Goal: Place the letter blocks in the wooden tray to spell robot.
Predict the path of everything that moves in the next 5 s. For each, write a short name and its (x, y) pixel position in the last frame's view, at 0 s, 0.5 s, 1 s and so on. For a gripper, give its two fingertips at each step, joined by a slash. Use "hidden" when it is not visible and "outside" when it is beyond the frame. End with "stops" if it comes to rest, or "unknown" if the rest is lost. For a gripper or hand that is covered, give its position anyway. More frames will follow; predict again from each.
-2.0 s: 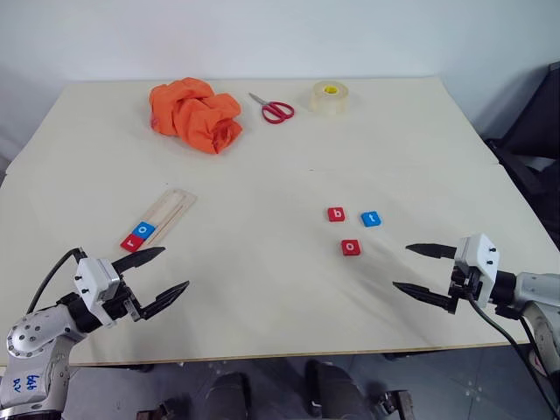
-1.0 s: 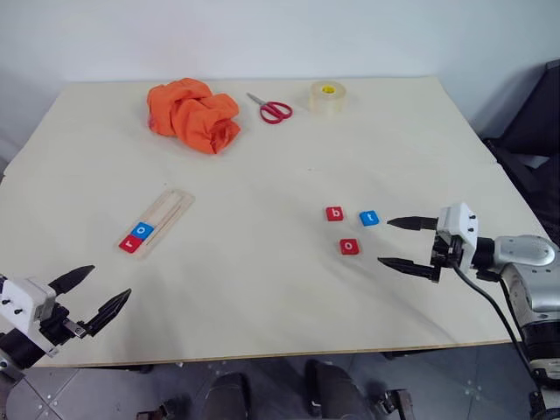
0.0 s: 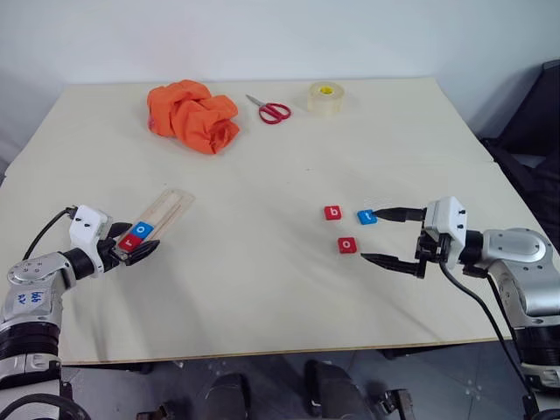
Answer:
wooden tray: (157, 223) (161, 228) (253, 257) (281, 265) (286, 270) stops
red letter r block: (130, 244) (136, 243) (221, 259) (253, 263) (261, 266) stops
blue letter o block: (142, 231) (150, 231) (240, 255) (272, 262) (278, 265) (278, 266) stops
left gripper: (133, 225)/(160, 241) (137, 229)/(161, 247) (234, 244)/(239, 276) (261, 249)/(264, 283) (263, 254)/(264, 293) (231, 238)/(235, 281) (229, 253)/(228, 296) (235, 255)/(234, 299) (235, 260)/(236, 304) stops
right gripper: (372, 213)/(361, 255) (371, 207)/(361, 249) (380, 219)/(372, 261) (380, 227)/(371, 269) (384, 229)/(372, 268) (389, 232)/(364, 259) (381, 231)/(351, 251) (354, 197)/(323, 213) (329, 202)/(311, 213) (323, 205)/(314, 215) (342, 203)/(334, 211)

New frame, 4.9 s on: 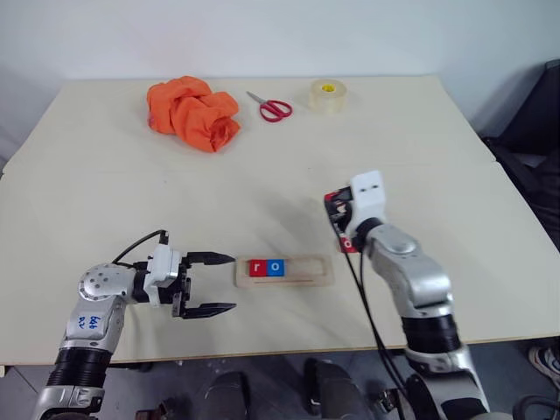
red letter b block: (333, 199) (373, 243) (372, 263) (371, 263) (370, 263) (354, 251) (316, 251) (296, 259) (294, 261) stops
left gripper: (235, 260)/(236, 304) (230, 261)/(229, 304) (232, 257)/(230, 301) (233, 259)/(233, 303) (234, 261)/(237, 305) (234, 260)/(237, 304) (225, 258)/(227, 302) (218, 256)/(220, 301) (215, 257)/(218, 301) stops
right gripper: (333, 194)/(326, 202) (375, 237)/(366, 245) (376, 251)/(359, 260) (373, 252)/(362, 265) (370, 253)/(366, 271) (355, 242)/(352, 262) (317, 241)/(313, 261) (297, 248)/(294, 269) (297, 251)/(294, 269) (301, 256)/(299, 268) (305, 261)/(304, 267)

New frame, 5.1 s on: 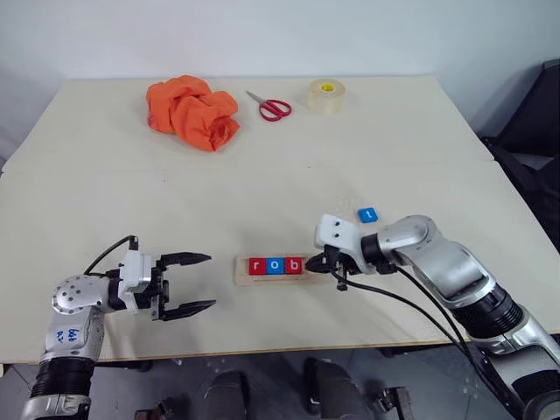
red letter b block: (293, 265) (288, 265) (282, 265) stops
left gripper: (211, 257)/(216, 301) (210, 254)/(215, 299) (211, 251)/(216, 295) (212, 247)/(216, 290) (210, 244)/(214, 287) (211, 246)/(214, 290) (213, 255)/(215, 300) (212, 262)/(215, 308) (213, 259)/(217, 305) (213, 254)/(218, 300) (213, 254)/(218, 299)
right gripper: (306, 262)/(304, 267) (311, 254)/(307, 268) (321, 241)/(317, 266) (359, 241)/(346, 272) (401, 248)/(376, 274) (397, 241)/(368, 261) (367, 229)/(340, 239) (355, 233)/(336, 241) (361, 230)/(341, 239) (365, 228)/(344, 238) (355, 232)/(339, 241)

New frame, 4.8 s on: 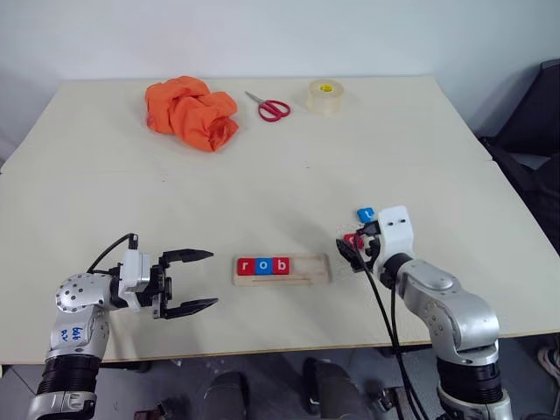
red letter o block: (353, 241) (352, 240) (365, 259) (359, 265) (356, 267) (356, 267) (354, 258) (318, 256) (300, 261) stops
left gripper: (213, 254)/(218, 299) (213, 254)/(218, 299) (217, 254)/(219, 299) (220, 250)/(222, 295) (221, 255)/(223, 300) (217, 268)/(222, 315) (211, 266)/(216, 312) (204, 259)/(209, 304) (203, 264)/(208, 310) (203, 262)/(209, 307) (206, 253)/(212, 298)
right gripper: (356, 231)/(336, 240) (353, 233)/(345, 243) (368, 253)/(356, 261) (371, 252)/(348, 261) (373, 254)/(354, 283) (361, 254)/(351, 286) (352, 247)/(347, 268) (314, 247)/(311, 266) (296, 251)/(294, 271) (295, 248)/(293, 282) (347, 244)/(335, 276)

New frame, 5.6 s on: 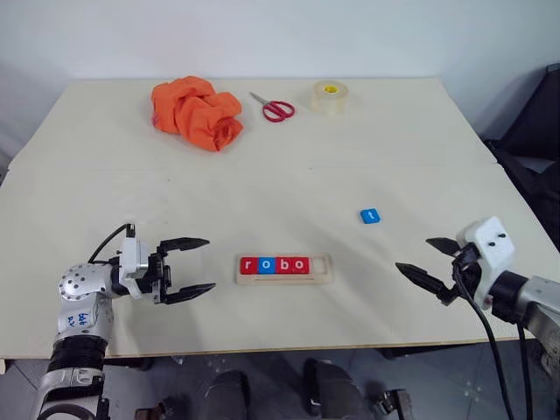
blue letter t block: (370, 216) (370, 216) (368, 215) (366, 211) (370, 231) (368, 252) (363, 256) (362, 252) (361, 249) (336, 250) (318, 260)
left gripper: (210, 241)/(216, 284) (210, 244)/(215, 288) (209, 250)/(214, 295) (211, 248)/(217, 293) (213, 248)/(217, 292) (206, 247)/(209, 291) (197, 249)/(202, 292) (196, 255)/(200, 299) (195, 261)/(199, 306) (201, 258)/(205, 303) (205, 260)/(208, 305)
right gripper: (425, 240)/(396, 263) (404, 213)/(373, 228) (381, 211)/(352, 222) (373, 209)/(354, 217) (377, 230)/(361, 235) (377, 250)/(354, 254) (374, 253)/(350, 258) (367, 246)/(354, 258) (361, 239)/(357, 257) (336, 239)/(333, 260) (318, 248)/(317, 272)

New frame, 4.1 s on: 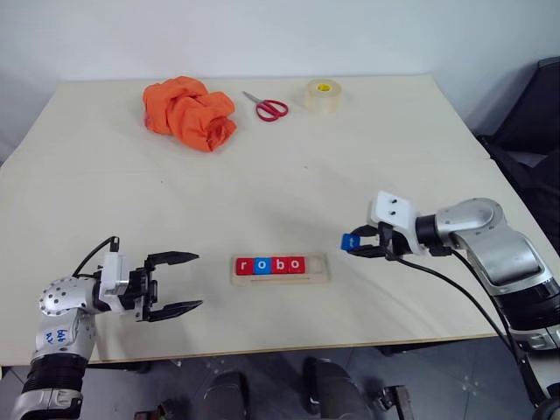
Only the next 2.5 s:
blue letter t block: (350, 241) (332, 252) (315, 262) (317, 265) stops
left gripper: (199, 255)/(203, 301) (202, 258)/(206, 303) (206, 261)/(209, 305) (204, 254)/(212, 297) (191, 246)/(204, 286) (178, 247)/(192, 290)
right gripper: (351, 233)/(347, 251) (332, 241)/(330, 262) (314, 249)/(313, 274) (328, 241)/(326, 280) (362, 230)/(361, 272) (379, 220)/(381, 262)

